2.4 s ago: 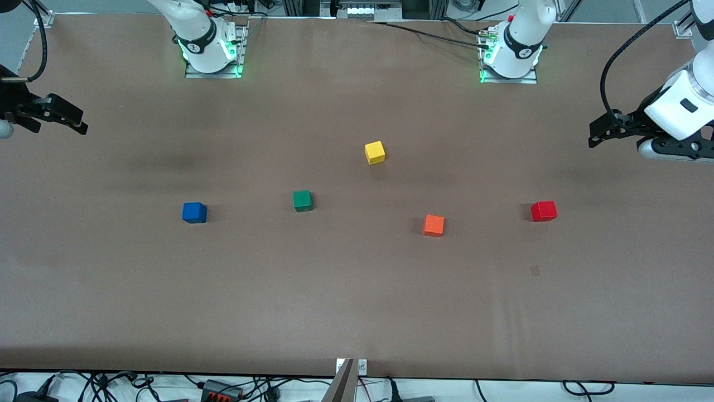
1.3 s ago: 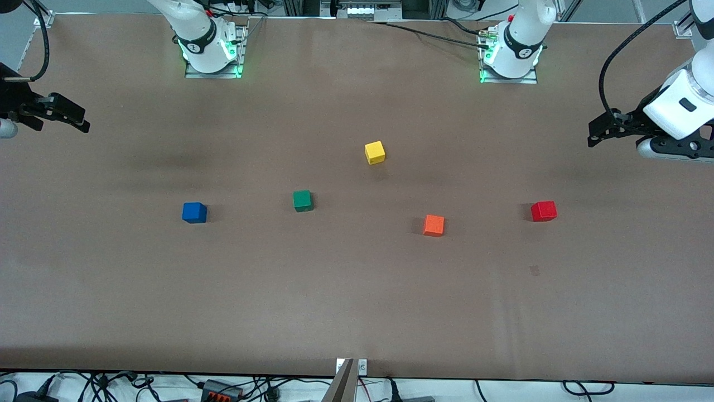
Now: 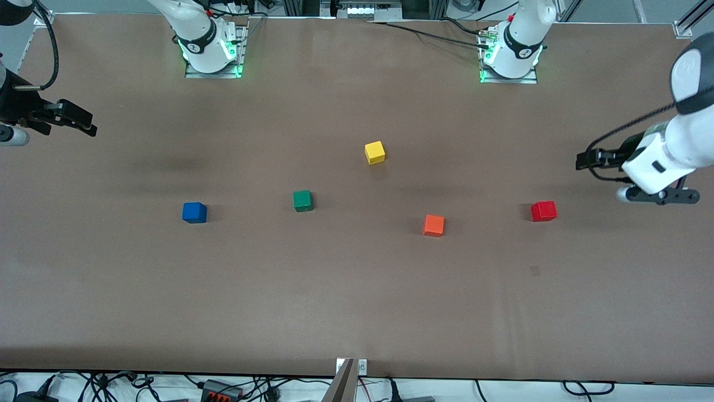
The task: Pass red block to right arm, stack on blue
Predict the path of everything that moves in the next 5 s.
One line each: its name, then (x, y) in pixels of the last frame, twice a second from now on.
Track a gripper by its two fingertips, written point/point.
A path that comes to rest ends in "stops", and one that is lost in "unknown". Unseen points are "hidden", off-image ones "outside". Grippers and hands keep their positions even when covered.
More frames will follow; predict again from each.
red block: (543, 211) (543, 211) (543, 211) (543, 211) (548, 212) (559, 209) (539, 193) (480, 178) (421, 178) (370, 186) (325, 192)
robot's left gripper: (578, 166)/(617, 168) (555, 205)/(588, 206) (533, 212)/(562, 212) (527, 213)/(551, 214) (534, 216)/(551, 218) (552, 207)/(571, 214) (531, 182)/(548, 193) (471, 162)/(483, 181) (412, 166)/(416, 190) (363, 179)/(364, 204) (317, 183)/(320, 206)
robot's right gripper: (51, 132)/(93, 133) (57, 133)/(99, 133) (58, 133)/(100, 134) (59, 134)/(101, 134) (64, 137)/(105, 137) (91, 147)/(131, 145) (153, 154)/(182, 150) (208, 164)/(224, 161) (227, 176)/(226, 173) (232, 182)/(221, 178) (261, 179)/(252, 174)

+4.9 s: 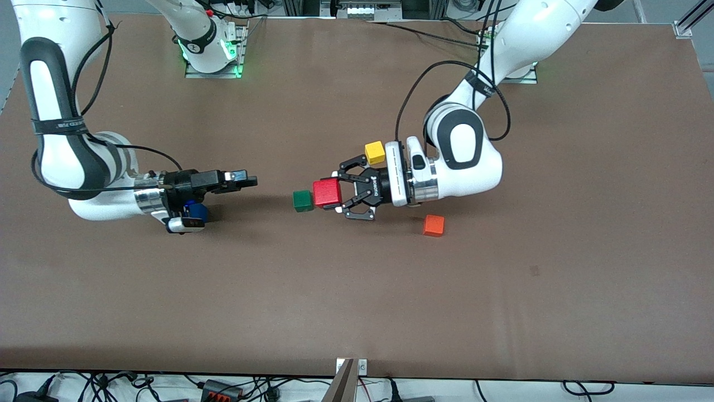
red block: (327, 192) (316, 191) (316, 191) (316, 191) (316, 191) (316, 191) (316, 191) (316, 191) (316, 192) (313, 193) (289, 195)
robot's right gripper: (256, 180)/(247, 175) (279, 184)/(274, 180) (295, 190)/(292, 189) (307, 195)/(304, 196) (312, 194)/(309, 195) (315, 191)/(310, 189) (319, 191)/(313, 189) (322, 190)/(318, 188) (322, 190)/(318, 187) (320, 191)/(317, 189) (302, 193)/(304, 191)

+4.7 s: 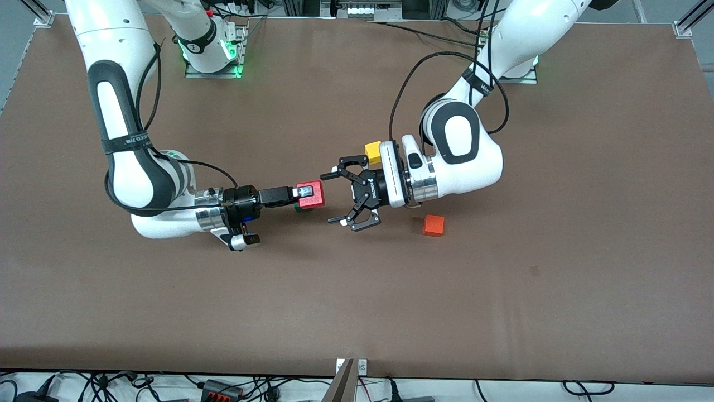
red block: (310, 194) (274, 196) (237, 199) (201, 205) (184, 209) stops
robot's left gripper: (321, 180)/(327, 220) (338, 171)/(339, 210) (382, 160)/(379, 199) (429, 164)/(432, 199) (474, 169)/(493, 199) (528, 151)/(564, 174) (573, 160)/(620, 169) (584, 151)/(631, 154) (579, 151)/(623, 155) (576, 145)/(619, 150) (575, 144)/(618, 149)
robot's right gripper: (316, 191)/(314, 189) (283, 195)/(288, 194) (226, 196)/(240, 194) (186, 205)/(205, 203) (173, 207)/(192, 205) (174, 208)/(193, 207) (175, 204)/(194, 205) (182, 201)/(200, 201) (181, 202)/(199, 203) stops

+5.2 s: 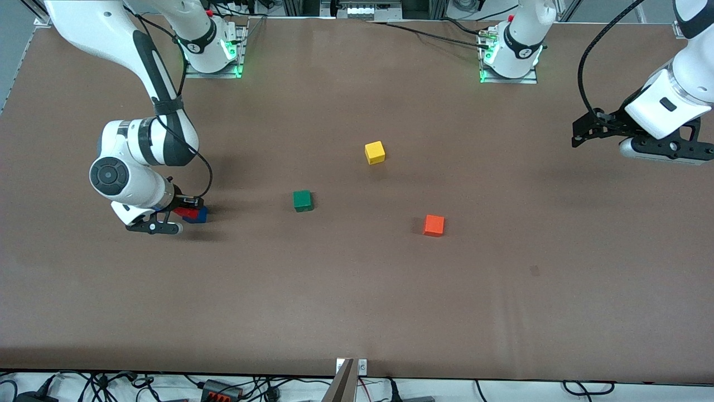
robot's right gripper: (175, 204)/(196, 206) (163, 201)/(195, 204) (124, 189)/(163, 192) (90, 185)/(133, 190) (26, 176)/(73, 181) (17, 171)/(64, 174) (29, 160)/(74, 161) (40, 145)/(84, 146) stops

